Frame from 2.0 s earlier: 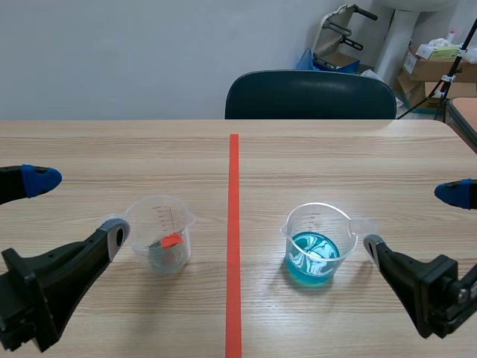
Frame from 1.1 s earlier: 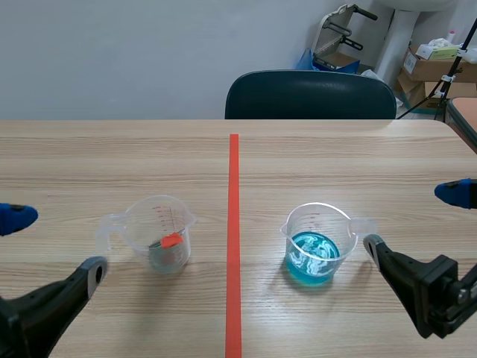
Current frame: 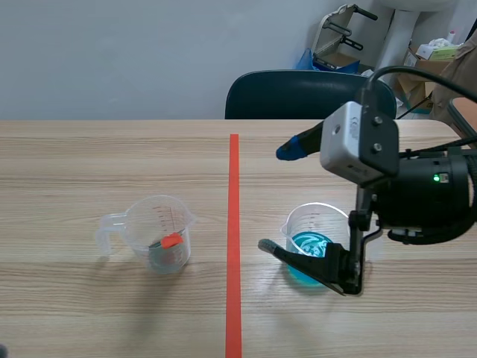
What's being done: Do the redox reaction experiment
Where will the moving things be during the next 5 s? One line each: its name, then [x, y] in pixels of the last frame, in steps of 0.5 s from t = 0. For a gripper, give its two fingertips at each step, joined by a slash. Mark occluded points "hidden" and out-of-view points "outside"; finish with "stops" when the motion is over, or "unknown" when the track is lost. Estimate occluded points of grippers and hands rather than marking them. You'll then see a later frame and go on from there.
metal strip with red tab: [165, 252] [165, 252] [165, 248] [161, 232] [154, 210] [134, 163] [121, 110] [115, 104] stops
robot's right gripper: [265, 238]/[282, 157] [185, 255]/[191, 173] [169, 234]/[174, 187] [170, 209]/[170, 207] [164, 168]/[164, 166] [132, 113]/[133, 111] [118, 38]/[119, 37] [101, 11]/[102, 10] stops

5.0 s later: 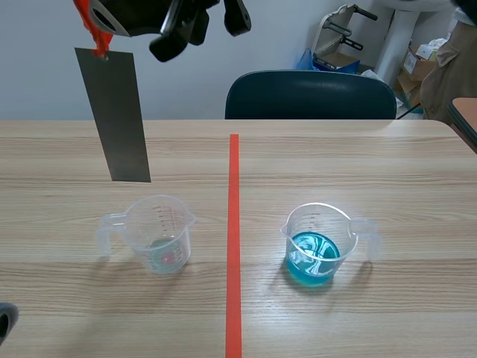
metal strip with red tab: [114, 103] [114, 103] [114, 103] [114, 103] [114, 103] [144, 109] [212, 117] [296, 131] [343, 146] [354, 147] [352, 146]
robot's right gripper: [101, 12]/[102, 11] [101, 12]/[102, 11] [101, 12]/[102, 11] [101, 12]/[102, 11] [101, 12]/[102, 11] [107, 15]/[108, 14] [222, 34]/[223, 32] [325, 58]/[326, 57] [378, 83]/[378, 82] [382, 77]/[383, 76] [382, 77]/[383, 76]

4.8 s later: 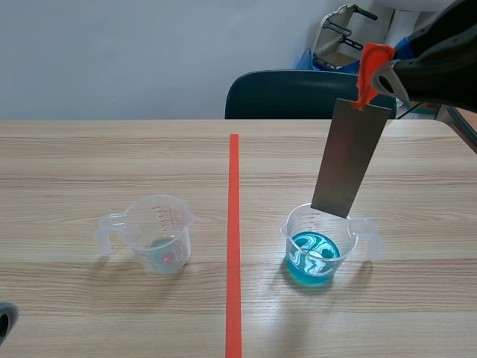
robot's left gripper: outside outside outside outside outside outside outside outside outside outside [59, 232]/[59, 232]

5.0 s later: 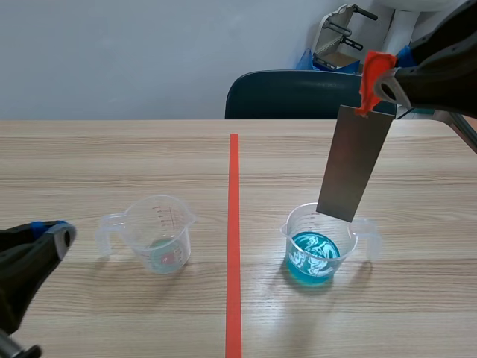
metal strip with red tab: [357, 151] [353, 153] [351, 152] [351, 153] [351, 153] [350, 154] [350, 153] [347, 155] [343, 158] stops
robot's left gripper: [59, 232]/[59, 232] [187, 209]/[187, 209] [255, 201]/[255, 201] [279, 203]/[279, 203] [283, 206]/[283, 206] [242, 230]/[242, 230] [210, 255]/[249, 309] [197, 243]/[249, 306] stops
robot's right gripper: [384, 84]/[385, 83] [382, 85]/[382, 83] [381, 84]/[382, 82] [380, 86]/[381, 84] [380, 86]/[381, 84] [380, 86]/[381, 84] [380, 85]/[381, 84] [378, 85]/[379, 84] [370, 92]/[371, 90] stops

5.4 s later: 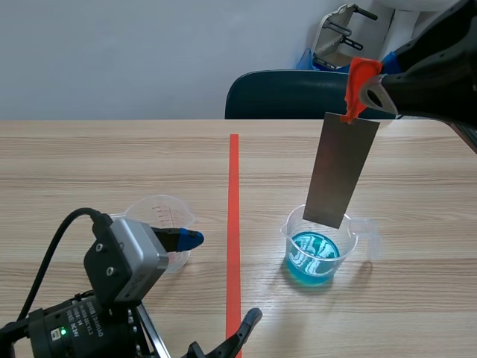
metal strip with red tab: [342, 159] [342, 159] [342, 159] [342, 159] [340, 153] [338, 147] [342, 147] [337, 161] [339, 175] [332, 196] [328, 210]
robot's right gripper: [370, 91]/[371, 89] [370, 91]/[371, 89] [370, 91]/[371, 89] [370, 91]/[371, 89] [369, 89]/[370, 88] [368, 81]/[369, 79] [375, 75]/[376, 74] [360, 103]/[361, 102] [359, 128]/[359, 126] [351, 154]/[352, 153] [345, 175]/[346, 174]

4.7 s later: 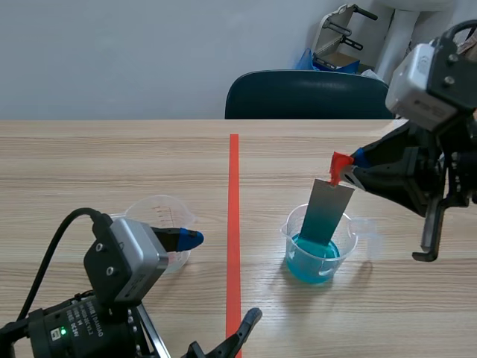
metal strip with red tab: [326, 206] [328, 213] [329, 217] stops
robot's right gripper: [347, 169]/[347, 168] [347, 178]/[348, 176] stops

